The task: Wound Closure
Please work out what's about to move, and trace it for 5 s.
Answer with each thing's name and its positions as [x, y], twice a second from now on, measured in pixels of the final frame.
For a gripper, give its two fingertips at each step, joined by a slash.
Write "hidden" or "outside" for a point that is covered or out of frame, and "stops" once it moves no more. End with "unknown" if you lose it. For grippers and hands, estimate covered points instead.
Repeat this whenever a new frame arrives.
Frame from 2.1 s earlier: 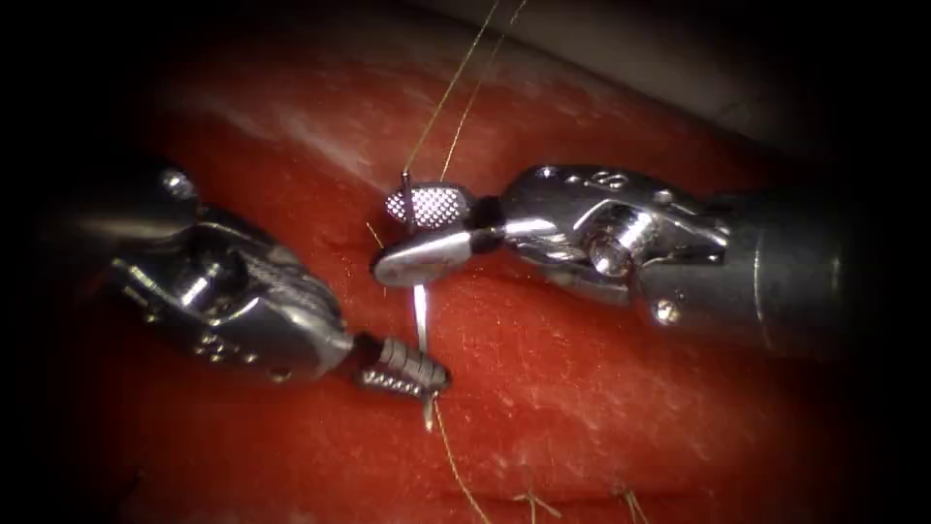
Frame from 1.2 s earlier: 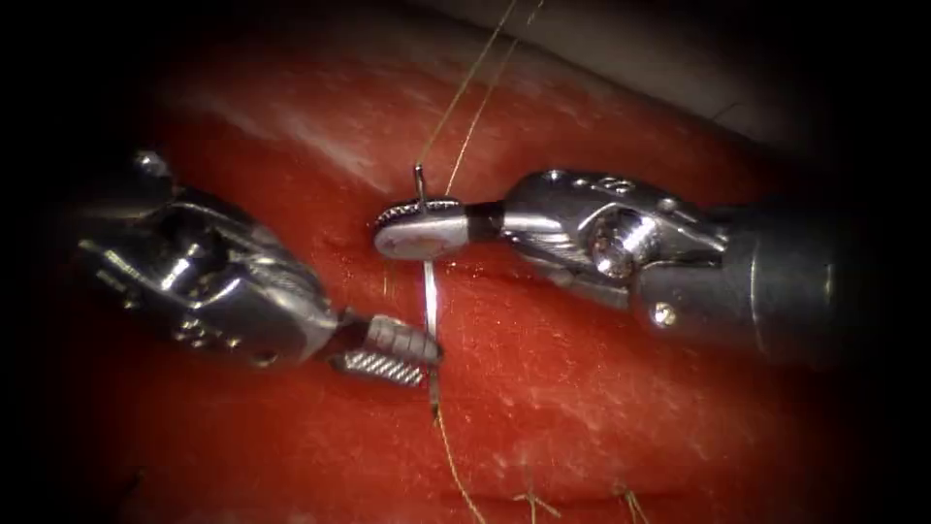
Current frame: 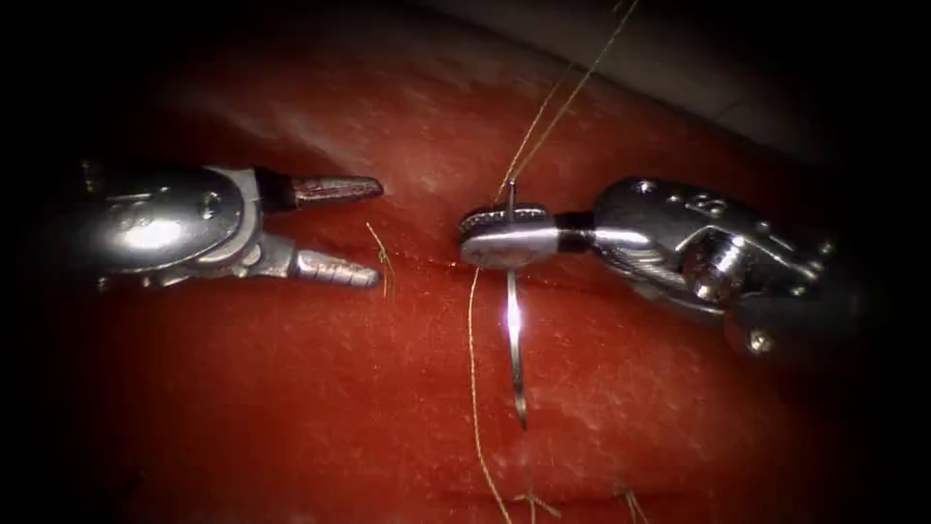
curved metal needle: [514, 303] [540, 304] [544, 293] [540, 250] [530, 206] [505, 189] [485, 178] [488, 175] [478, 204] [454, 249] [456, 264]
yellow suture thread: [480, 240] [502, 232] [511, 232] [537, 237] [560, 242] [553, 244] [541, 241] [536, 246] [531, 264] [538, 325] [540, 337]
left gripper: [383, 186]/[380, 278] [372, 181]/[371, 270] [370, 180]/[370, 267] [414, 220]/[414, 296] [466, 276]/[466, 339] [497, 334]/[495, 385] [489, 323]/[487, 372] [482, 321]/[481, 369] [477, 319]/[477, 367] stops
right gripper: [458, 229]/[461, 250] [490, 225]/[491, 250] [495, 211]/[495, 236] [502, 175]/[500, 194] [505, 136]/[500, 151] [483, 112]/[477, 131] [463, 103]/[454, 127] [466, 98]/[459, 125] [451, 136]/[444, 160] [432, 196]/[427, 220] [433, 219]/[429, 245]

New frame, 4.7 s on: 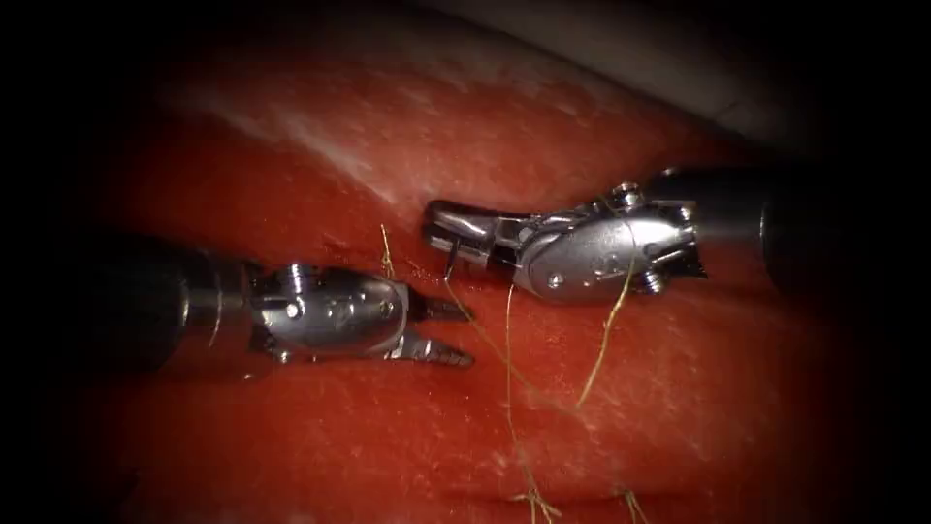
curved metal needle: [449, 259] [461, 268] [452, 294] [471, 243] [479, 214] [480, 211] [478, 204] [476, 198] [473, 189] [465, 189] [465, 199]
yellow suture thread: [538, 335] [541, 338] [535, 342] [531, 294] [529, 265] [532, 262] [535, 252] [538, 242] [543, 233] stops
right gripper: [428, 208]/[423, 233] [436, 227]/[432, 253] [429, 261]/[425, 288] [445, 194]/[439, 221] [452, 157]/[445, 185] [455, 148]/[449, 178] [455, 137]/[449, 163] [455, 125]/[448, 148] [449, 108]/[444, 128] [436, 109]/[432, 126] [429, 123]/[426, 139]

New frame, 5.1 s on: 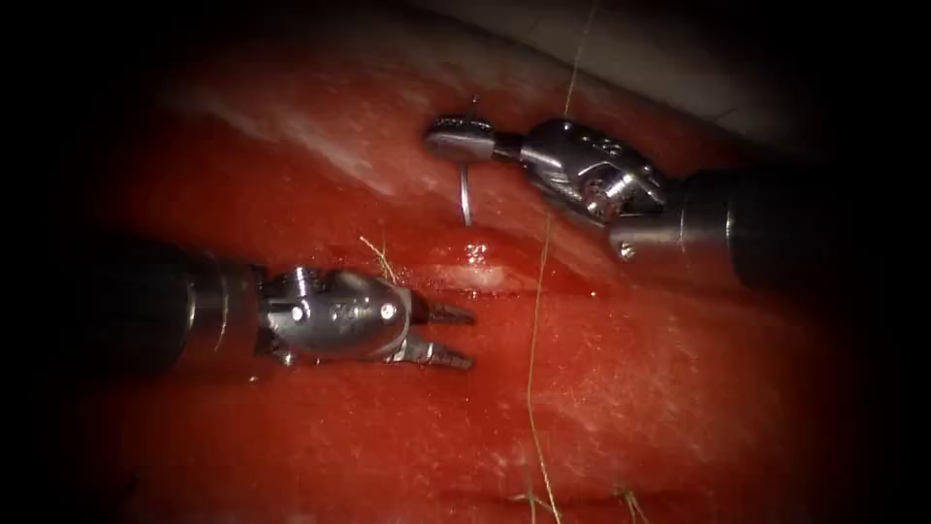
curved metal needle: [465, 201] [475, 228] [475, 258] [475, 281] [472, 271] [475, 261] [475, 258] [477, 252] [469, 250] [461, 295] [487, 262]
yellow suture thread: [547, 236] [549, 236] [547, 242] [543, 255] [544, 259] [543, 256] [544, 255] [541, 258] [539, 264] [536, 272] [525, 283]
left gripper: [476, 317]/[474, 364] [476, 317]/[474, 364] [475, 319]/[467, 366] [485, 321]/[472, 372] [498, 314]/[482, 364] [490, 329]/[468, 384] [505, 300]/[480, 356] [504, 303]/[488, 335] [495, 303]/[488, 327] [495, 345]/[495, 370] [508, 323]/[506, 353]
right gripper: [428, 127]/[425, 143] [433, 170]/[430, 185] [431, 210]/[429, 224] [437, 225]/[430, 254] [457, 212]/[449, 247] [462, 201]/[456, 240] [474, 201]/[467, 240] [471, 202]/[465, 241] [472, 203]/[465, 242] [473, 207]/[467, 247] [496, 214]/[489, 256]

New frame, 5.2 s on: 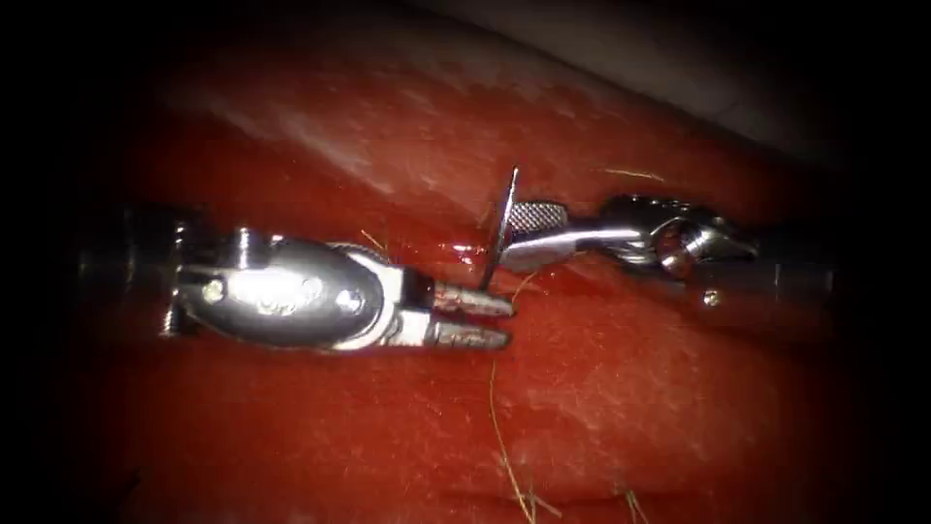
curved metal needle: [500, 240] [508, 170] [500, 188] [495, 200] [493, 208] [492, 217] [506, 230] [519, 247] [511, 250] [502, 244] [496, 233]
yellow suture thread: [519, 288] [533, 274] stops
left gripper: [514, 307]/[511, 339] [524, 234]/[521, 266] [514, 257]/[510, 284] [513, 269]/[509, 294] [511, 254]/[509, 302] [508, 234]/[509, 312] [507, 275]/[503, 354] [469, 288]/[461, 334] [455, 282]/[450, 302] [450, 279]/[445, 288] [446, 280]/[440, 289]
right gripper: [508, 217]/[500, 259] [522, 176]/[519, 221] [536, 166]/[535, 195] [497, 185]/[494, 199] [479, 183]/[475, 193] [469, 176]/[465, 184] [479, 178]/[476, 188] [494, 178]/[490, 193] [486, 170]/[482, 189] [478, 158]/[474, 179] [474, 146]/[469, 167]

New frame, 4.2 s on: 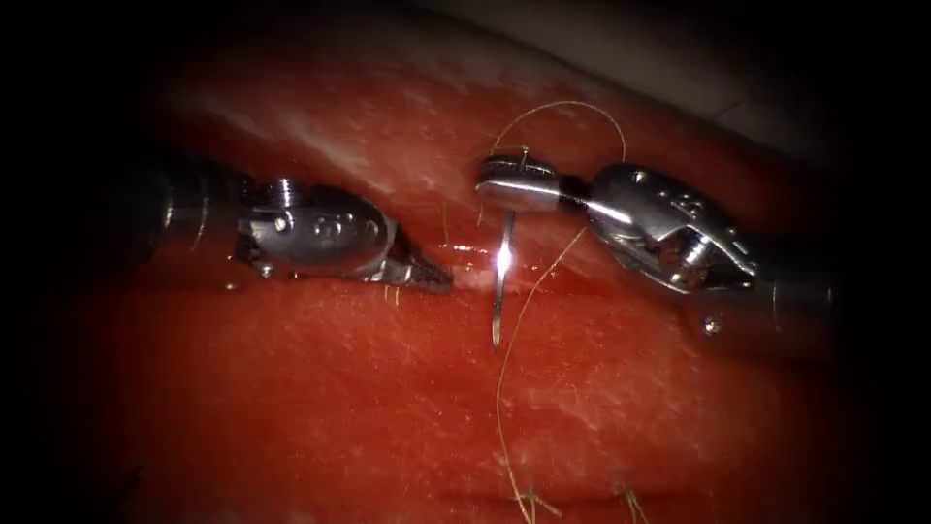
curved metal needle: [505, 250] [499, 240] [494, 229] [489, 218] [477, 222] [478, 238] [469, 249] [465, 248] [464, 254] [465, 261] [465, 262]
left gripper: [452, 278]/[448, 288] [448, 279]/[443, 289] [445, 280]/[437, 289] [441, 281]/[432, 290] [445, 286]/[436, 295] [464, 289]/[456, 300] [450, 355]/[443, 365] [453, 361]/[446, 371] [439, 350]/[433, 360] [438, 354]/[431, 364] [441, 364]/[435, 375]
right gripper: [480, 166]/[477, 186] [476, 153]/[472, 174] [472, 141]/[467, 162] [468, 128]/[463, 150] [456, 134]/[450, 156] [457, 154]/[450, 176] [448, 170]/[442, 191] [443, 165]/[437, 185] [439, 170]/[434, 190] stops

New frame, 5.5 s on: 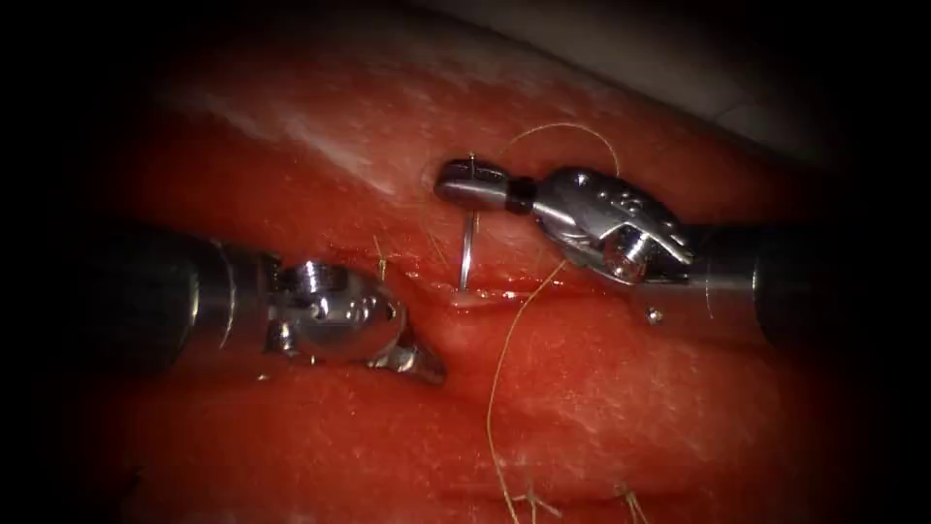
curved metal needle: [465, 259] [458, 277] [452, 292] [453, 326] [455, 300] [457, 290] [460, 288] [461, 287] [460, 287] [448, 288] [418, 352]
yellow suture thread: [521, 277] [518, 282] [515, 287] [515, 286] [515, 290] [517, 292] [520, 293] [522, 294] [521, 294] [515, 294] [514, 306]
left gripper: [445, 373]/[439, 383] [442, 376]/[436, 386] [437, 380]/[430, 389] [432, 372]/[424, 382] [427, 364]/[421, 374] [439, 350]/[432, 373] [456, 335]/[447, 373] [477, 325]/[468, 375] [499, 322]/[494, 373] [493, 311]/[493, 336] [454, 377]/[451, 401]
right gripper: [438, 170]/[435, 189] [428, 188]/[423, 205] [416, 212]/[412, 228] [408, 258]/[407, 275] [418, 245]/[416, 260] [430, 240]/[429, 261] [441, 242]/[442, 271] [450, 244]/[451, 278] [456, 243]/[458, 279] [477, 236]/[482, 274] [484, 226]/[486, 269]

